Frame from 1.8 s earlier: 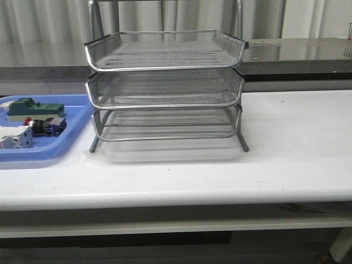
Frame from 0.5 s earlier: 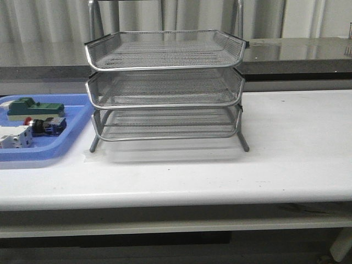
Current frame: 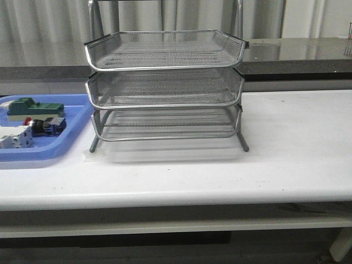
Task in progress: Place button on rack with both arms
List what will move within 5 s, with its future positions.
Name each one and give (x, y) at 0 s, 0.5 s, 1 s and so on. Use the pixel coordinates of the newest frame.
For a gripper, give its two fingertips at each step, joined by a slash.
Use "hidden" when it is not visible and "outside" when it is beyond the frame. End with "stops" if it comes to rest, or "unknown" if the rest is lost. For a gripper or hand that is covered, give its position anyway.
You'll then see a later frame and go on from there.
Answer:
silver mesh rack tray: (165, 89) (165, 89) (165, 89) (165, 89) (165, 89) (165, 89) (165, 89) (165, 89) (163, 92) (162, 96) (163, 102)
robot's right gripper: outside outside outside outside (272, 69)/(296, 87) (240, 80)/(261, 95) (226, 85)/(245, 100) (213, 90)/(224, 101) (215, 95)/(224, 103) (224, 117)/(234, 126) (239, 132)/(250, 142)

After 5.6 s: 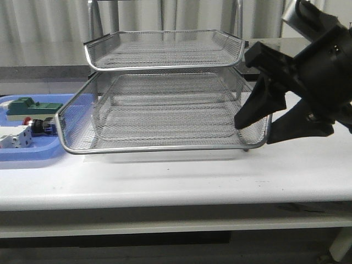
robot's right gripper: (241, 115)/(265, 131) (261, 87)/(287, 101) outside outside outside stops

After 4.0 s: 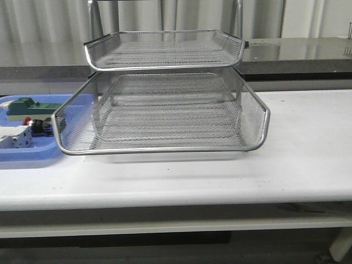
red-capped push button: (45, 126) (45, 126) (45, 126) (45, 126) (45, 126) (45, 126) (45, 126) (45, 126) (44, 126) (40, 98) (29, 51)
robot's left gripper: outside outside outside outside outside/(2, 44) (19, 71)/(37, 82) (39, 106)/(52, 118) (42, 124)/(54, 138) (45, 129)/(53, 137) (41, 104)/(47, 110) (31, 49)/(41, 53)

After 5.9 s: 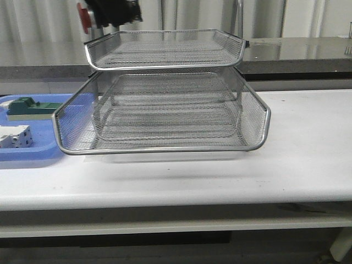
red-capped push button: (109, 15) (155, 71) (162, 101) (163, 108) (159, 108) stops
robot's left gripper: (127, 13)/(137, 16) (174, 82)/(185, 88) (175, 105)/(185, 112) (172, 103)/(189, 114) (167, 36)/(188, 43) outside outside outside outside stops

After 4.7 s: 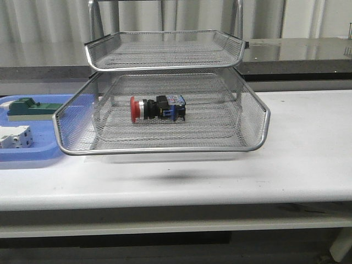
red-capped push button: (158, 108) (158, 108) (158, 108) (158, 108) (158, 108) (159, 105) (161, 97) (162, 89) (163, 84) stops
silver mesh rack tray: (162, 110) (162, 110) (162, 110) (162, 110) (162, 110) (163, 107) (165, 100) (165, 93) (165, 89) stops
robot's right gripper: outside outside outside (311, 135)/(311, 135) (199, 192)/(199, 192) (172, 197)/(172, 197) (186, 162)/(186, 162) (193, 136)/(193, 136) (202, 136)/(202, 136) (278, 77)/(278, 77) outside

